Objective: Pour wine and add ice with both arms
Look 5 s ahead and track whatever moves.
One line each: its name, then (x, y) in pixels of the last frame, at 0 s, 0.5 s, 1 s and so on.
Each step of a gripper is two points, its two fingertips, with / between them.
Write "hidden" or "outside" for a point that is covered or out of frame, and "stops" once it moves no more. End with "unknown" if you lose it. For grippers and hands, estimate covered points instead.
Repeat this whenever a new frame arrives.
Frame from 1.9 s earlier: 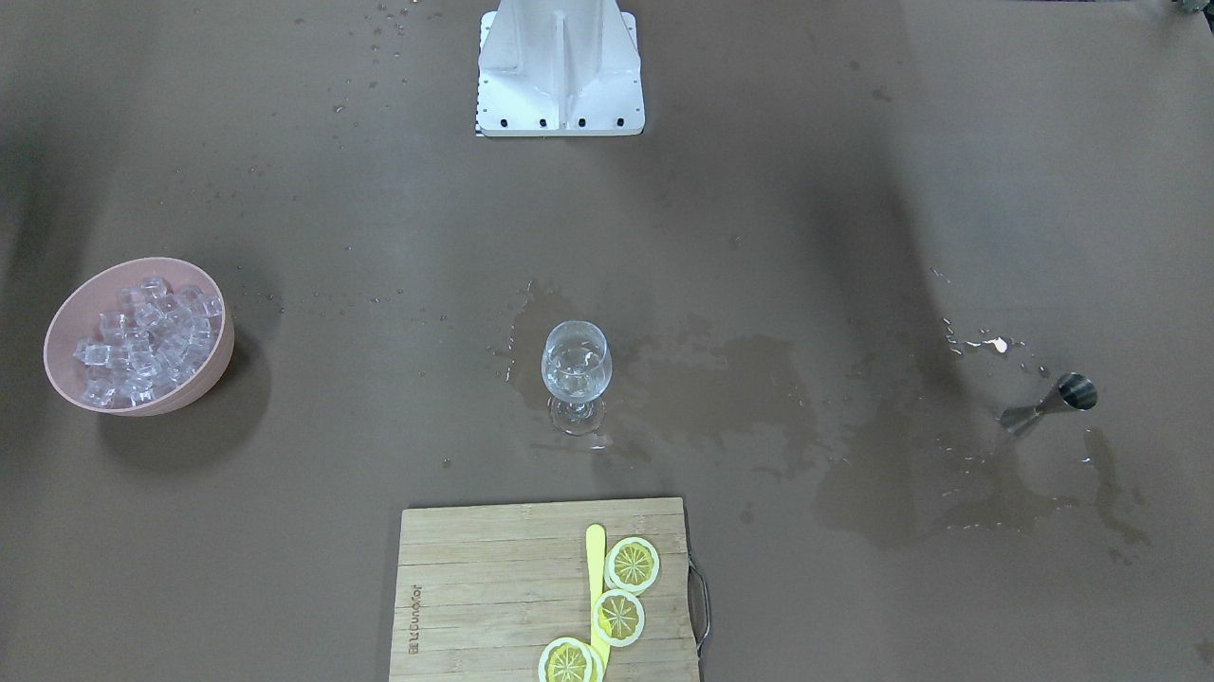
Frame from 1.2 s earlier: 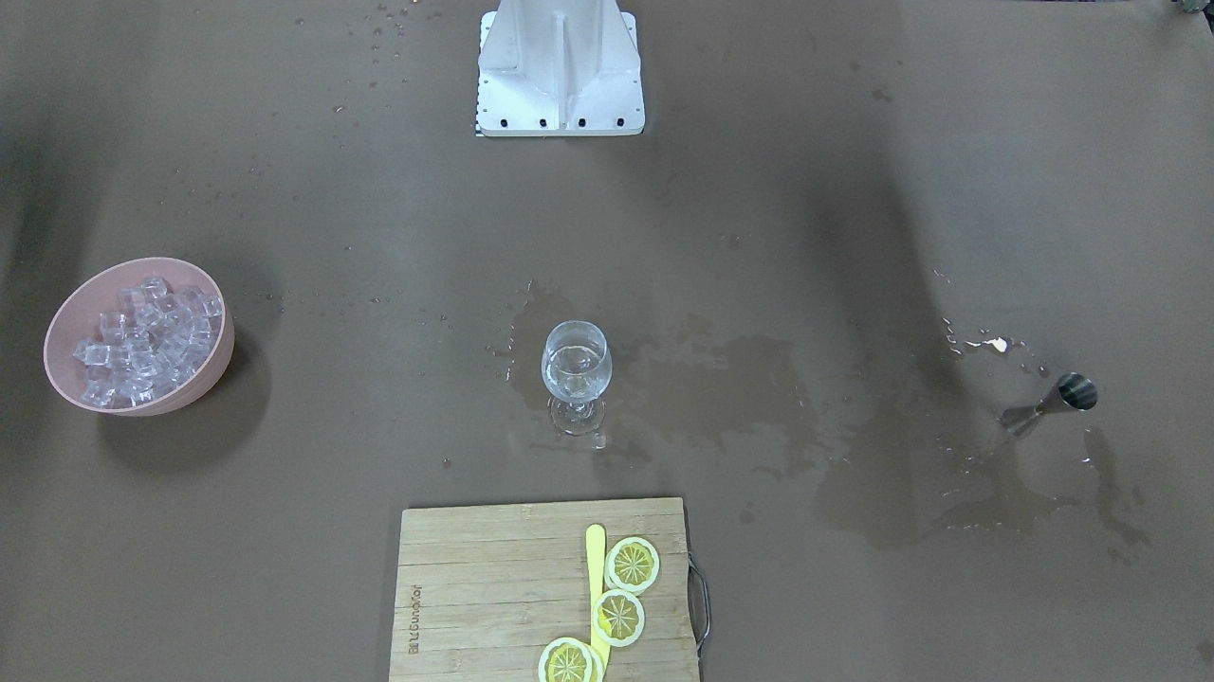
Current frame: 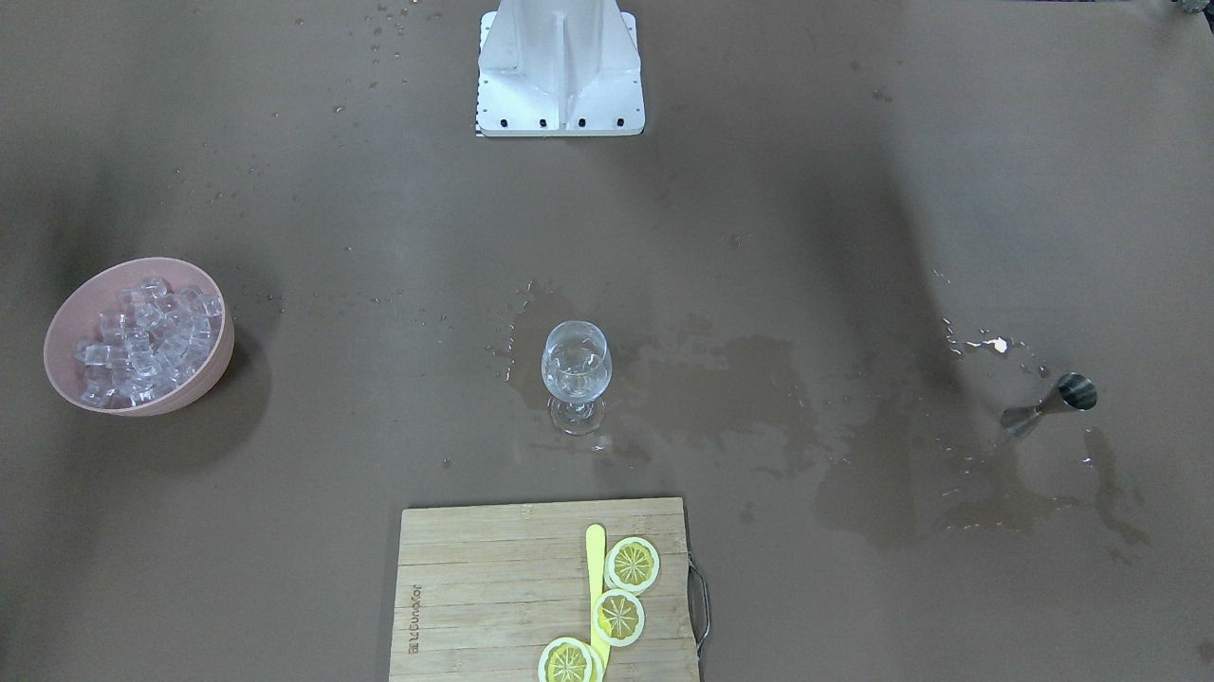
robot's left gripper: outside outside outside outside outside/(1191, 305) (1178, 335)/(1116, 315) (1129, 348)/(1066, 329) (1101, 368)/(1037, 350) (1081, 384)/(1017, 368) (1070, 389)/(1006, 375) (1076, 397)/(1011, 384)
robot's right gripper: outside (15, 333)/outside (106, 331)/(24, 324) (147, 325)/(69, 317) (170, 324)/(97, 316) (178, 331)/(110, 323) (184, 336)/(119, 329) (181, 349)/(122, 342) (159, 351)/(127, 347) (154, 355)/(124, 350) (143, 355)/(115, 350)

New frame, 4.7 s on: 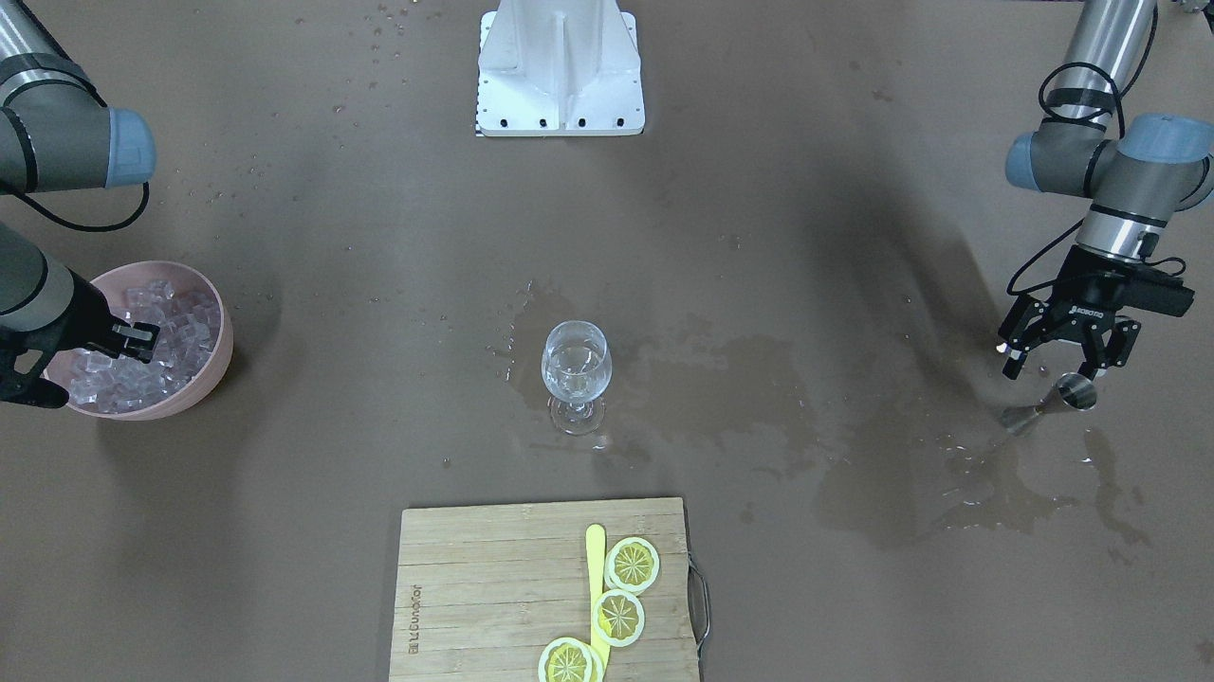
clear ice cube: (137, 358) (137, 358) (137, 358) (137, 358) (137, 358) (137, 358) (133, 359) (126, 361) (118, 364) (105, 342) (84, 345)
robot's left gripper: (1074, 392)/(1009, 378) (1076, 400)/(1011, 387) (1072, 403)/(1008, 390) (1068, 409)/(1004, 394) (1075, 411)/(1010, 398) (1070, 414)/(1007, 402) (1065, 416)/(1009, 407) (1061, 420)/(1019, 413) (1054, 423)/(1019, 417) stops
robot's right gripper: (148, 356)/(120, 351) (142, 354)/(115, 349) (157, 353)/(119, 346) (164, 356)/(111, 346) (156, 363)/(105, 353) (155, 362)/(119, 355) (142, 362)/(123, 358) (137, 367)/(118, 363) (128, 365)/(109, 360) (120, 332)/(99, 326) (108, 330)/(87, 327)

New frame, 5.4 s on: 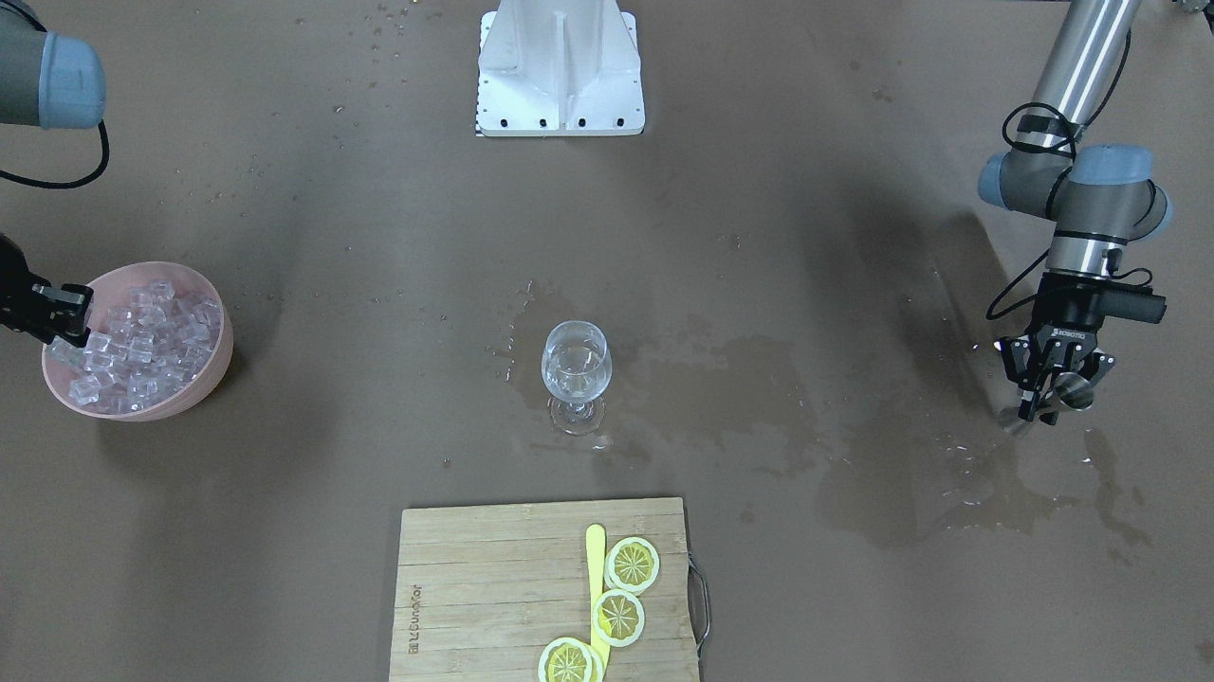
steel jigger: (1049, 404) (1047, 405) (1037, 410) (1018, 418) (971, 430) (907, 434) (800, 413) (719, 387) (687, 353) (655, 331) (646, 332)
clear ice cube: (66, 350) (53, 357) (43, 357) (36, 356) hidden hidden hidden hidden hidden hidden hidden
robot's left gripper: (1046, 424)/(1025, 421) (1043, 424)/(1027, 421) (1039, 425)/(1023, 422) (1015, 443)/(998, 439) (971, 465)/(953, 459) (899, 456)/(880, 450) (770, 434)/(752, 427) (715, 415)/(697, 407) (684, 376)/(665, 368) (661, 357)/(644, 350) (651, 358)/(634, 352)
robot's right gripper: (82, 337)/(59, 336) (70, 343)/(46, 341) (57, 345)/(34, 344) (53, 345)/(29, 343) (11, 345)/outside outside outside outside outside stops

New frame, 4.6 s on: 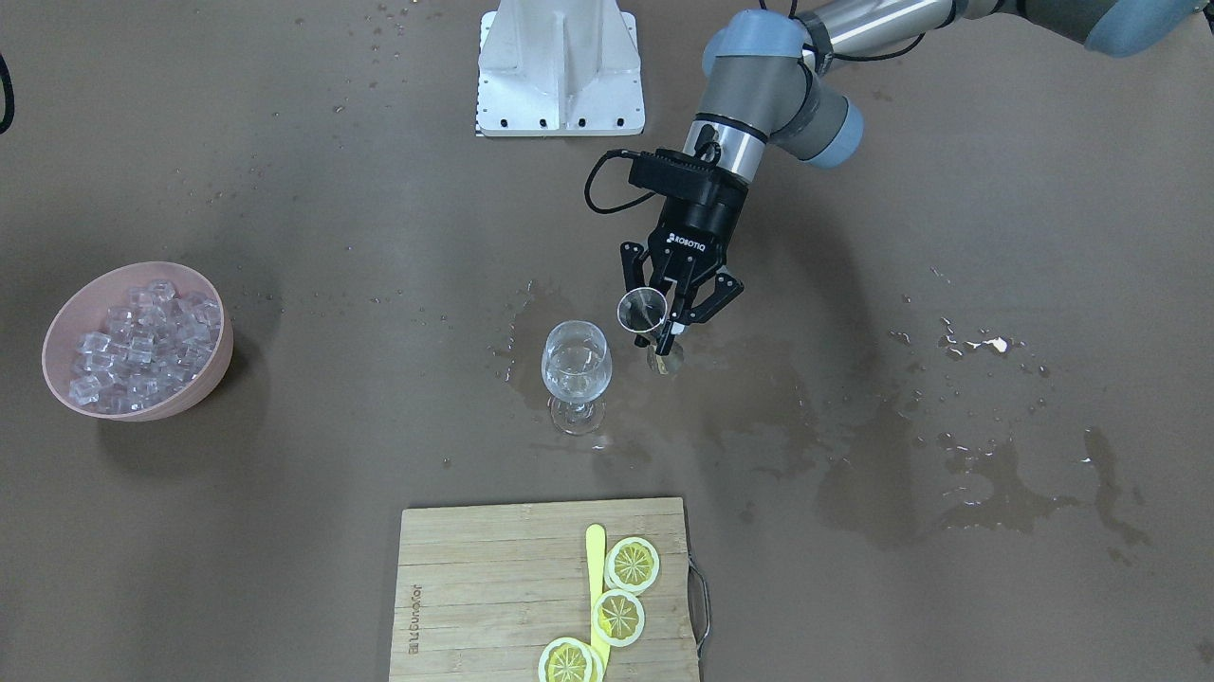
clear ice cube: hidden hidden hidden hidden hidden (0, 314) (11, 313) (25, 313) (42, 312) (50, 312) (59, 311)
robot's right gripper: outside outside outside outside (5, 294)/outside (7, 296)/outside (22, 296)/outside (46, 297)/(20, 294) (64, 297)/(38, 295) (70, 296)/(43, 294) (75, 295)/(49, 293)

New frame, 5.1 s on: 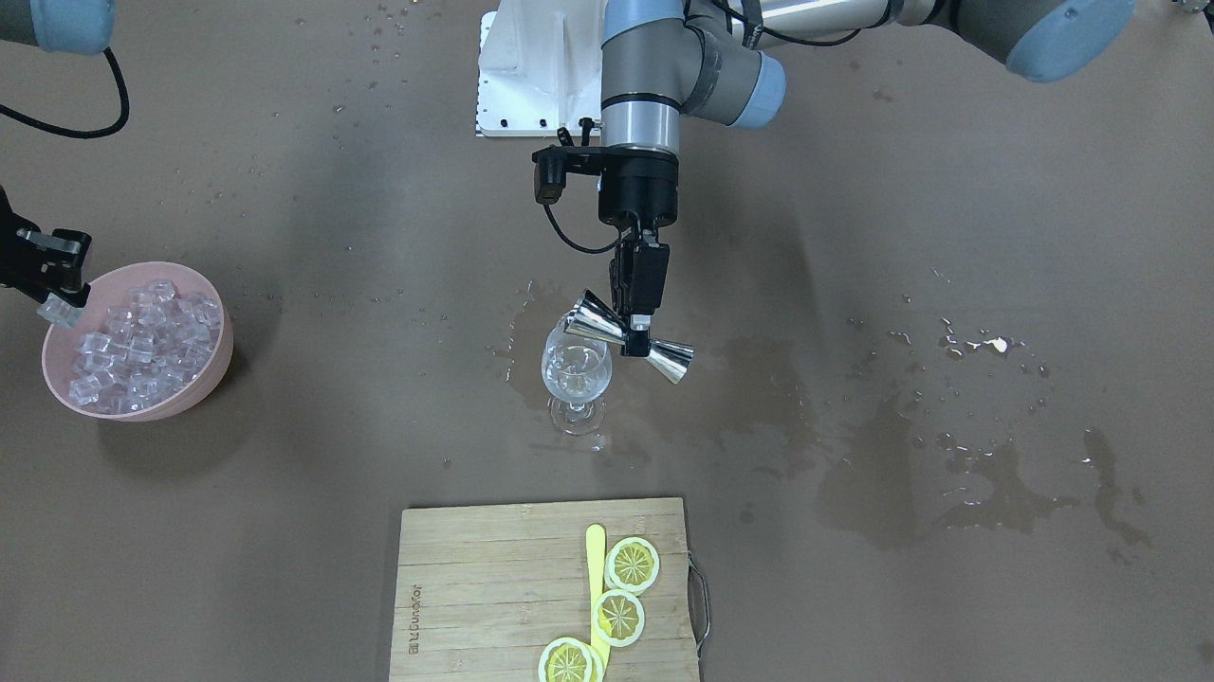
steel jigger: (630, 337) (661, 356) (680, 369) (681, 368) (665, 355) (663, 352) (671, 357) (685, 363) (773, 379) (873, 394) (951, 400)
clear ice cube: (61, 311) (76, 314) (98, 316) (117, 318) (132, 322) (166, 320) (216, 312) (266, 306) (335, 318) hidden hidden
robot's left gripper: (638, 359)/(633, 359) (670, 380)/(665, 380) (694, 394)/(689, 395) (698, 397)/(693, 396) (671, 374)/(670, 375) (663, 368)/(663, 369) (650, 355)/(648, 356) (695, 387)/(683, 385) (787, 407)/(770, 403) (883, 428)/(861, 423) (974, 438)/(952, 434)
robot's right gripper: (80, 296)/(53, 293) (95, 298)/(68, 295) (117, 303)/(91, 300) (130, 305)/(103, 302) (143, 309)/(116, 306) (189, 307)/(162, 304) (245, 298)/(219, 295) (284, 295)/(258, 292) (349, 308)/(322, 305) (442, 326)/(416, 326) (523, 320)/(498, 320)

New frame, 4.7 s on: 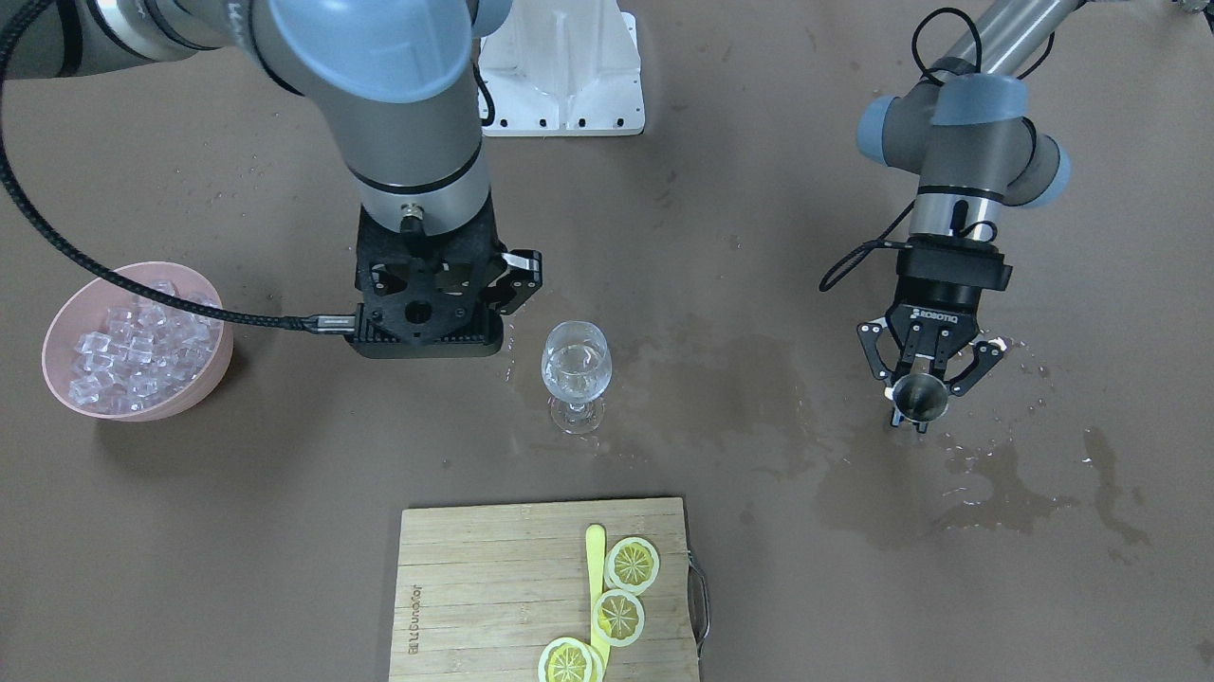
steel jigger: (918, 400) (975, 400) (1032, 400) (1058, 400) (1054, 400) stops
robot's left gripper: (918, 432)/(896, 427) (1010, 438)/(989, 435) (1053, 424)/(1034, 421) (1057, 418)/(1039, 415) (1049, 415)/(1033, 413) (1047, 416)/(1031, 413) (1048, 415)/(1032, 412) (1054, 415)/(1029, 410) (1069, 412)/(1015, 402) (1094, 364)/(1027, 351) (1138, 332)/(1070, 320)
robot's right gripper: (476, 329)/(451, 330) (551, 315)/(527, 316) (570, 326)/(548, 328) (583, 340)/(561, 342) (583, 342)/(561, 344) (587, 342)/(557, 345) (605, 339)/(536, 345) (543, 372)/(441, 379) (363, 362)/(258, 373) (213, 297)/(110, 312) (33, 283)/outside

